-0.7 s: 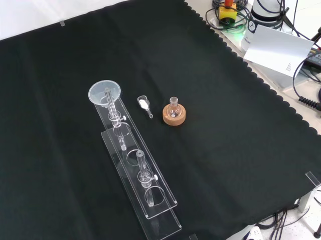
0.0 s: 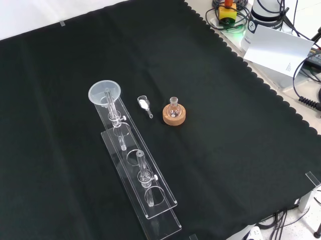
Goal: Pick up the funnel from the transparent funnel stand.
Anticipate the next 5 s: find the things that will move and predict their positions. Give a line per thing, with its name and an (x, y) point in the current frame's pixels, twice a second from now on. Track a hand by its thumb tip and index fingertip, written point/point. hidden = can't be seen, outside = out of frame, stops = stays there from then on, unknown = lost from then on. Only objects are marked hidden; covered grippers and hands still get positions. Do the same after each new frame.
white five-fingered robot hand: outside outside outside (133, 9)/(96, 4) (119, 42)/(81, 42) (122, 61)/(79, 63) (129, 76)/(80, 78) (132, 83)/(81, 88) (135, 91)/(81, 97) (134, 94)/(81, 101) (133, 96)/(80, 104)

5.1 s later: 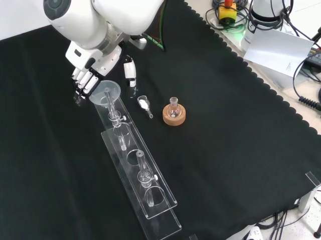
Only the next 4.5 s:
translucent plastic funnel: (104, 97) (104, 97) (104, 97) (104, 98) (103, 98) (104, 97) (105, 96) (106, 90) (107, 76) (108, 61)
white five-fingered robot hand: (132, 97)/(79, 104) (127, 97)/(75, 104) (128, 95)/(76, 103) (128, 94)/(77, 103) (129, 92)/(78, 103) (128, 93)/(80, 103) (127, 93)/(82, 103) (127, 88)/(83, 96) (128, 75)/(83, 79) (129, 61)/(83, 63)

